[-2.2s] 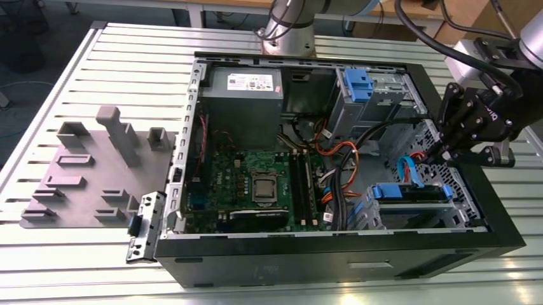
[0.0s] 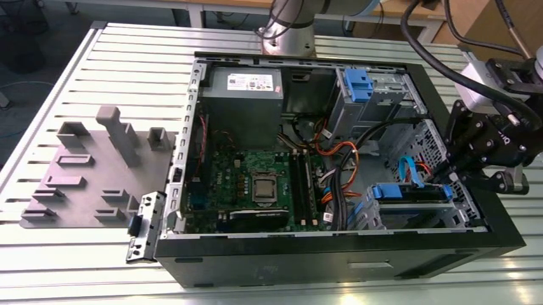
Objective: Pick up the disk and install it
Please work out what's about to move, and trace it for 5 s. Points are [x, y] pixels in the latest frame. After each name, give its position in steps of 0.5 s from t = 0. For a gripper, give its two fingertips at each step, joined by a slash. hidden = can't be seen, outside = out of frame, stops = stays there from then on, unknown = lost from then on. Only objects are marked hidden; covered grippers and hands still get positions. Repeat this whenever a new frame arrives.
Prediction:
gripper: [444, 175]/[446, 180] [446, 180]/[448, 184] stops

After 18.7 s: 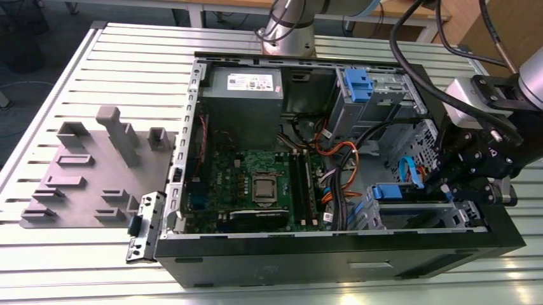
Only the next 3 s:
gripper: [435, 182]/[439, 191] [436, 182]/[440, 190] [441, 177]/[445, 186] [449, 170]/[453, 179] [449, 168]/[453, 177] [443, 168]/[447, 177] [443, 168]/[447, 177]

